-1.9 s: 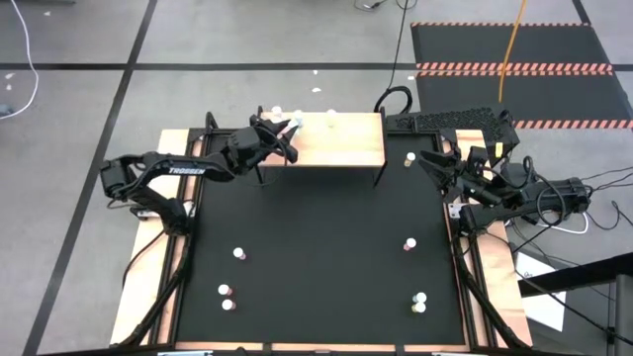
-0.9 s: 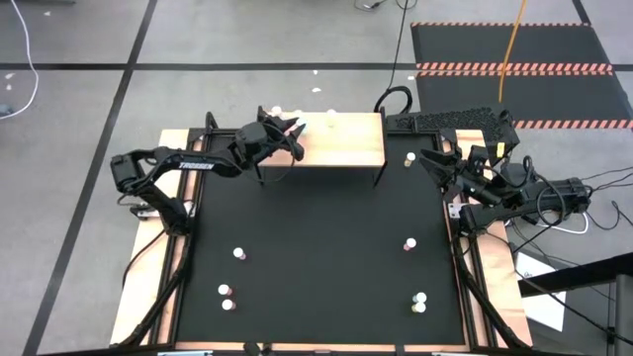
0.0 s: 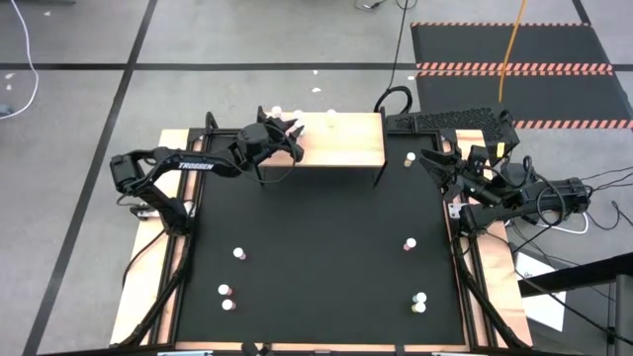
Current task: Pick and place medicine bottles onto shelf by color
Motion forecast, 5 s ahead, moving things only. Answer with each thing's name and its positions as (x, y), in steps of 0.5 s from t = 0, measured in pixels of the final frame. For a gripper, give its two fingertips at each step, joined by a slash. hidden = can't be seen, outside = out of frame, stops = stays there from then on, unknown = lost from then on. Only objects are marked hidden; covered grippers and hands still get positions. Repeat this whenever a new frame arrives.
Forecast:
left gripper: (298, 120)/(305, 126) (297, 119)/(307, 127) (314, 128)/(323, 139) (332, 137)/(339, 151) (370, 162)/(372, 179) (398, 235)/(392, 253) (397, 271)/(389, 292) (396, 277)/(391, 302) (404, 297)/(399, 322) (409, 304)/(408, 325) (406, 306)/(404, 325)
right gripper: (418, 160)/(420, 150) (418, 160)/(420, 150) (418, 159)/(421, 148) (418, 157)/(421, 146) (419, 167)/(418, 155) (404, 183)/(403, 173) (395, 200)/(396, 191) (397, 217)/(396, 207) (410, 216)/(407, 206) (412, 214)/(410, 204) (410, 239)/(409, 229)

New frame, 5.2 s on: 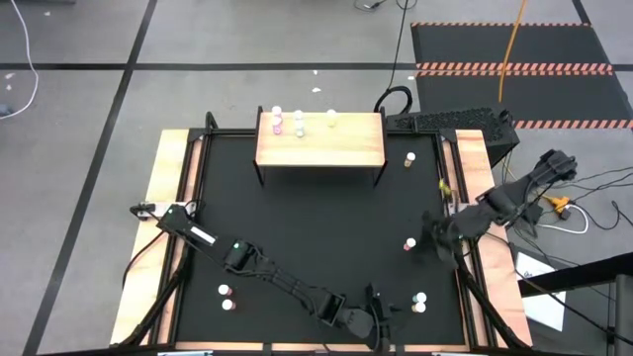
yellow medicine bottle: (418, 308) (418, 308) (418, 308) (418, 308) (418, 308) (417, 305) (416, 302) (384, 259) (349, 200) (335, 156) hidden
left gripper: (404, 310)/(401, 328) (387, 288)/(385, 304) (371, 270)/(368, 286) (365, 270)/(362, 286) (363, 273)/(360, 289) (361, 272)/(359, 288) (360, 271)/(357, 287) (312, 237)/(308, 253) (282, 204)/(280, 220) (280, 166)/(282, 181) (277, 143)/(282, 157)
right gripper: (412, 253)/(411, 243) (422, 293)/(419, 281) (422, 312)/(417, 298) (420, 315)/(414, 302) (419, 314)/(413, 302) (419, 311)/(413, 299) (418, 308)/(412, 297) (386, 264)/(380, 253) (351, 204)/(346, 193) (335, 153)/(333, 142) (332, 130)/(333, 119)

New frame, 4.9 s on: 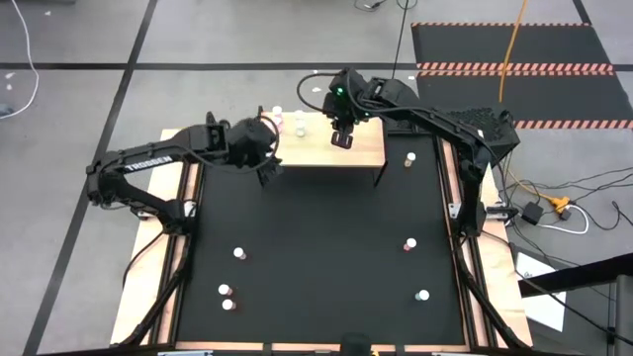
left gripper: (278, 146)/(283, 160) (272, 131)/(279, 143) (279, 125)/(286, 137) (280, 126)/(287, 139) (280, 127)/(287, 139) (280, 127)/(287, 139) (280, 127)/(287, 139) (280, 127)/(287, 139) (280, 127)/(287, 139) (273, 131)/(279, 144) (256, 140)/(260, 154)

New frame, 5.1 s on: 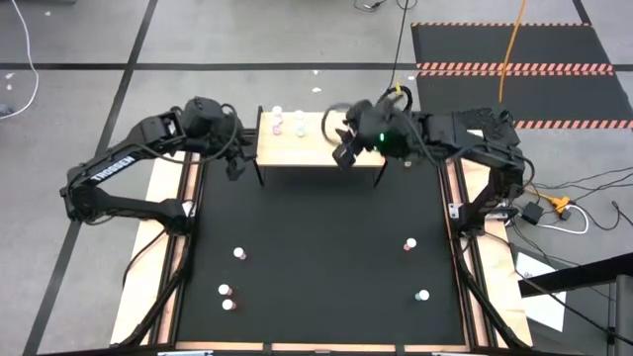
pink medicine bottle: (239, 254) (239, 254) (239, 254) (239, 254) (239, 254) (239, 254) (239, 254) (239, 255) (245, 244) (257, 198) (267, 160)
left gripper: (252, 142)/(256, 156) (252, 169)/(255, 183) (251, 201)/(257, 212) (244, 230)/(249, 242) (232, 248)/(229, 265) (236, 248)/(232, 265) (242, 248)/(237, 264) (243, 249)/(238, 262) (248, 238)/(244, 250) (258, 191)/(257, 204) (267, 153)/(270, 163)
right gripper: (335, 131)/(342, 121) (342, 167)/(348, 159) (355, 192)/(356, 186) (363, 207)/(362, 202) (363, 202)/(362, 197) (363, 201)/(362, 193) stops

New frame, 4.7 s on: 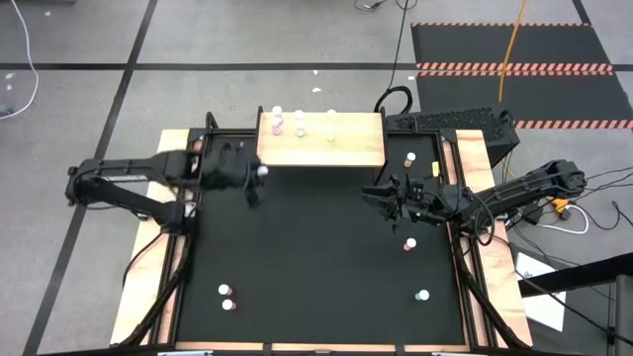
pink medicine bottle: (262, 173) (270, 151) (275, 138) stops
left gripper: (263, 165)/(264, 178) (269, 144)/(275, 153) (273, 132)/(281, 138) (272, 133)/(282, 141) (273, 127)/(283, 138) (266, 118)/(276, 132) (258, 108)/(269, 123) (253, 110)/(262, 124) (249, 127)/(256, 141) (257, 169)/(262, 177) (253, 218)/(253, 222)
right gripper: (362, 197)/(361, 189) (363, 196)/(361, 188) (363, 196)/(361, 187) (363, 196)/(361, 187) (363, 196)/(361, 187) (363, 196)/(361, 187) (365, 190)/(362, 181) (364, 190)/(362, 182) (359, 203)/(358, 195) (365, 234)/(364, 225) (364, 259)/(364, 250)

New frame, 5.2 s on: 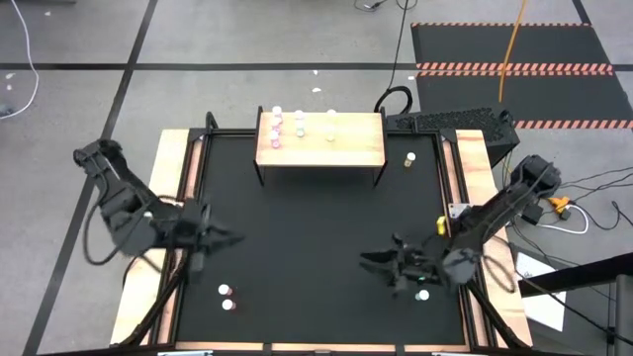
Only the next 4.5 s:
left gripper: (245, 235)/(242, 240) (220, 278)/(217, 291) (223, 284)/(216, 300) (231, 287)/(221, 303) (235, 290)/(223, 306) (251, 283)/(240, 300) (302, 278)/(292, 297) (361, 275)/(353, 294) (397, 276)/(390, 296) (400, 281)/(393, 301)
right gripper: (360, 264)/(360, 255) (332, 261)/(334, 251) (325, 264)/(327, 254) (327, 264)/(329, 254) (334, 261)/(335, 250) (335, 256)/(337, 246) (344, 245)/(345, 235) (354, 231)/(354, 222) (356, 227)/(355, 219) (349, 233)/(348, 224)

